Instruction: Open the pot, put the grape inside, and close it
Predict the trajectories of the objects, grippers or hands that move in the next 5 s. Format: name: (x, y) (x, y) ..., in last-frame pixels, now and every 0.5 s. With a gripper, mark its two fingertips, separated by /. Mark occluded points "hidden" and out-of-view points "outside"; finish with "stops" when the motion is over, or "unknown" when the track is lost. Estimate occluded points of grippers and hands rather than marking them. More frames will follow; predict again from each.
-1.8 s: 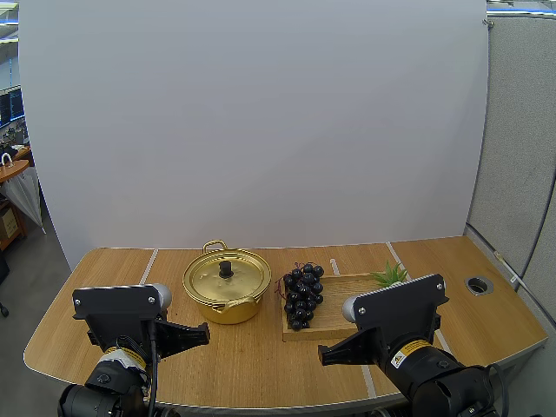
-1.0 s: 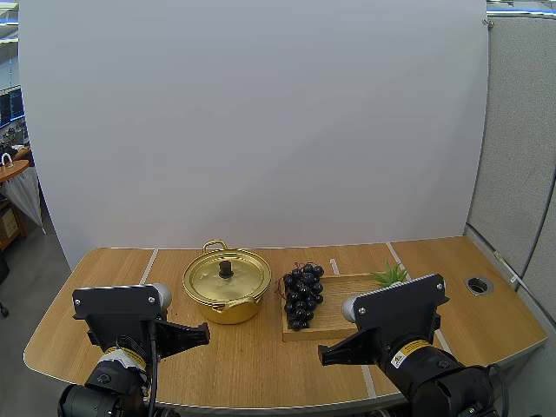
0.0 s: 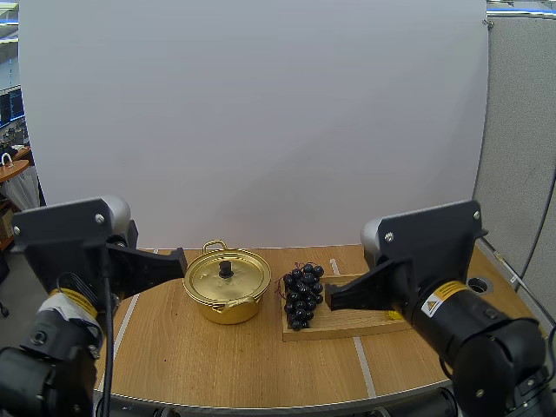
gold pot lid with black knob: (227, 275) (227, 275) (227, 275) (227, 275) (227, 275) (227, 275) (227, 275) (227, 275) (226, 268) (224, 259) (197, 126)
robot's left gripper: (134, 235)/(134, 235) (125, 231)/(125, 231) (155, 196)/(155, 196) (164, 212)/(177, 213) (157, 207)/(200, 222) (196, 226)/(227, 246) (212, 238)/(237, 255) (216, 248)/(239, 266) (221, 261)/(237, 273) (227, 263)/(235, 268) (191, 116)/(202, 124)
robot's right gripper: (367, 265)/(367, 265) (369, 262)/(369, 262) (351, 227)/(351, 227) (342, 244)/(344, 243) (320, 246)/(364, 240) (320, 246)/(364, 240) (320, 246)/(364, 240) (320, 246)/(364, 240) (320, 246)/(364, 240) (320, 246)/(364, 240) (316, 234)/(360, 229)

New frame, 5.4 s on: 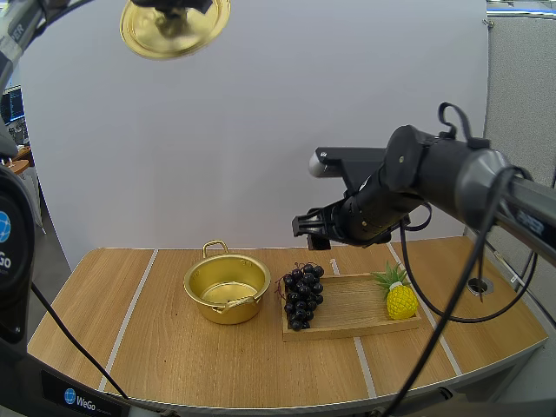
gold pot lid with black knob: (175, 19) (170, 10) (164, 2) stops
bunch of dark grapes: (302, 295) (302, 295) (302, 295) (302, 295) (302, 295) (301, 295) (301, 295) (306, 270) (264, 234) (239, 245) (226, 267)
robot's right gripper: (310, 242)/(353, 239) (304, 260)/(343, 256) (292, 281)/(328, 275) (288, 276)/(323, 271) (289, 290)/(323, 286) (288, 293)/(322, 289) (295, 291)/(315, 292) (293, 259)/(313, 260) (249, 218)/(270, 215) (209, 230)/(229, 226) (209, 260)/(227, 255)

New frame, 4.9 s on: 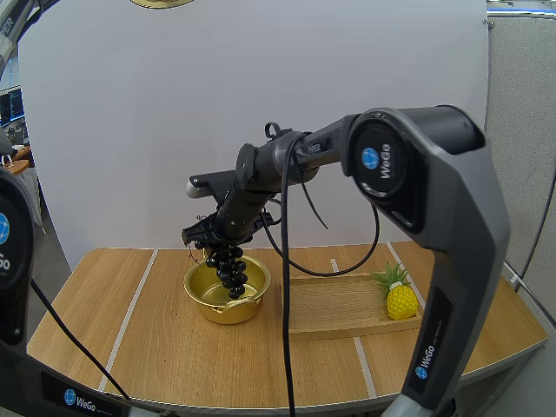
bunch of dark grapes: (225, 263) (230, 280) (230, 282) (229, 281) (228, 280) (228, 280) (228, 280) (228, 280) stops
robot's right gripper: (208, 253)/(226, 249) (215, 283)/(232, 278) (217, 289)/(233, 284) (206, 286)/(237, 276) (198, 237)/(234, 227) (199, 213)/(239, 205) (220, 203)/(220, 203) (217, 218)/(217, 218) (219, 254)/(219, 254) (223, 272)/(223, 272) (228, 288)/(228, 288)

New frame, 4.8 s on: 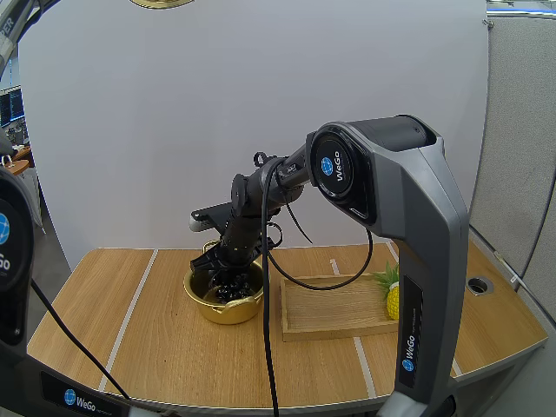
gold pot lid with black knob: (162, 0) (162, 0) (162, 0) (162, 0) (162, 0) (162, 0) (168, 3) (200, 62) (214, 184) (219, 236) (228, 264)
robot's left gripper: outside outside outside outside outside outside outside (191, 37)/(205, 43) (211, 153)/(223, 160) (220, 222)/(229, 229) (229, 252)/(237, 258)
robot's right gripper: (226, 280)/(226, 280) (230, 294)/(230, 294) (223, 262)/(223, 262) (223, 185)/(223, 185) (279, 156)/(279, 156) (316, 231)/(316, 231) (332, 272)/(332, 272) (330, 268)/(330, 268) stops

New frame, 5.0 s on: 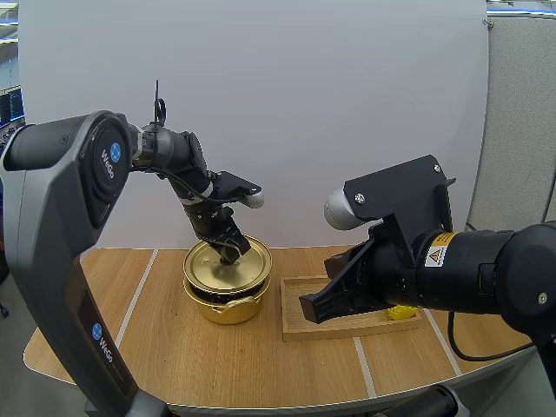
gold pot lid with black knob: (228, 264) (228, 268) (226, 272) stops
robot's left gripper: (229, 252)/(237, 258) (230, 255)/(238, 261) (229, 259)/(237, 265) (228, 263)/(236, 269) (228, 266)/(241, 275) (214, 228)/(238, 247) (190, 161)/(223, 190) (157, 164)/(204, 202) (168, 248)/(207, 275) (192, 283)/(193, 283) (160, 198)/(160, 198)
robot's right gripper: (330, 266)/(330, 266) (330, 266)/(330, 266) (330, 266)/(330, 266) (330, 266)/(330, 266) (330, 266)/(330, 266) (330, 266)/(330, 266) (331, 266)/(331, 266) (332, 265)/(332, 265) (346, 255)/(346, 255) (357, 245)/(357, 245) (364, 220)/(364, 220)

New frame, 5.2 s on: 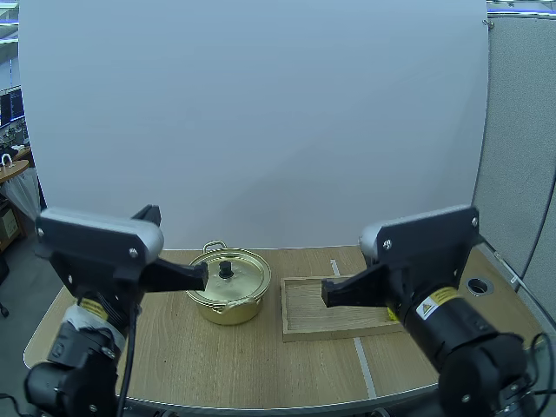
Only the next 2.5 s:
robot's left gripper: (156, 211)/(156, 211) (163, 257)/(163, 257) (177, 298)/(177, 298) (172, 305)/(173, 305) stops
robot's right gripper: (366, 242)/(366, 242) (368, 279)/(368, 279) (369, 299)/(369, 299) (369, 311)/(369, 311) (369, 316)/(369, 316) (369, 316)/(369, 316)

